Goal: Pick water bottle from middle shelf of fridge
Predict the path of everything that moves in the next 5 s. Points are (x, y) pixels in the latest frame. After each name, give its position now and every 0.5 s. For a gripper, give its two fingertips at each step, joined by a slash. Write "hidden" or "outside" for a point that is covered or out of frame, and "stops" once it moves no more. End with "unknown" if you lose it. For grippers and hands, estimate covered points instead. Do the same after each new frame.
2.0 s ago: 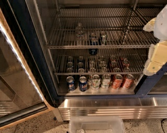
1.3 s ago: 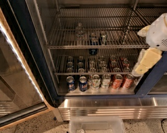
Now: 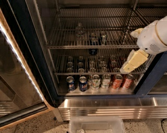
robot gripper with yellow fingers: (121, 71)/(131, 34) (113, 73)/(126, 37) (104, 74)/(120, 41) (97, 78)/(115, 46) (90, 86)/(110, 54) (82, 88)/(105, 59) (79, 88)/(102, 60) (78, 87)/(103, 62) (76, 83)/(103, 62) (73, 80)/(99, 59) (70, 77)/(96, 57)

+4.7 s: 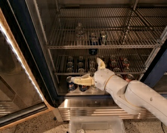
robot gripper with yellow fingers: (71, 79)/(98, 58) (69, 76)/(95, 56) (66, 73)/(92, 54) (64, 70)/(90, 52) (62, 67)/(88, 50) (61, 65)/(87, 49) (61, 65)/(87, 49) (61, 62)/(86, 47) (61, 59)/(86, 45) (61, 56)/(85, 43) (61, 54)/(85, 42)

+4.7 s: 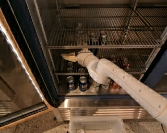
robot gripper with yellow fingers: (62, 55)/(85, 43) (61, 54)/(84, 41) (61, 52)/(85, 41) (62, 51)/(85, 40) (61, 51)/(85, 40) (61, 51)/(86, 39) (62, 48)/(86, 38) (65, 45)/(87, 37) (67, 43)/(87, 36) (69, 42)/(87, 35) (70, 40)/(88, 34)

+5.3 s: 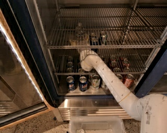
clear plastic water bottle: (80, 34) (80, 34) (80, 34) (80, 34) (80, 35) (80, 36) (80, 36) (79, 36) (79, 36) (78, 37) (78, 38)
robot gripper with yellow fingers: (70, 39)/(88, 34) (71, 38)/(88, 32) (73, 36)/(86, 32) (74, 35)/(85, 32) (75, 35)/(84, 33) (75, 36)/(85, 34) (76, 37)/(85, 34) (75, 36)/(84, 34) (74, 36)/(84, 34) (73, 38)/(83, 35) (73, 39)/(83, 37)

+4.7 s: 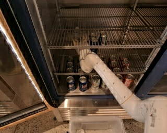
clear plastic water bottle: (78, 37) (78, 39) (77, 40) (76, 41) (75, 42) (75, 44) (75, 46) (75, 49) (74, 54) (74, 58) (74, 58)
robot gripper with yellow fingers: (73, 38)/(83, 36) (73, 40)/(83, 37) (72, 41)/(82, 39) (71, 43)/(82, 40) (70, 44)/(81, 41) (70, 46)/(81, 43) (69, 48)/(80, 45) (69, 51)/(80, 48) (68, 54)/(80, 52) (67, 57)/(80, 54) (67, 58)/(80, 56)

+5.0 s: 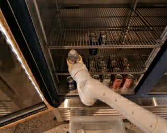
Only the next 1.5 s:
clear plastic water bottle: (74, 58) (77, 60) (79, 61) (81, 62)
robot gripper with yellow fingers: (67, 58)/(80, 56) (70, 59)/(83, 57) (72, 60)/(86, 58) (74, 61)/(87, 58)

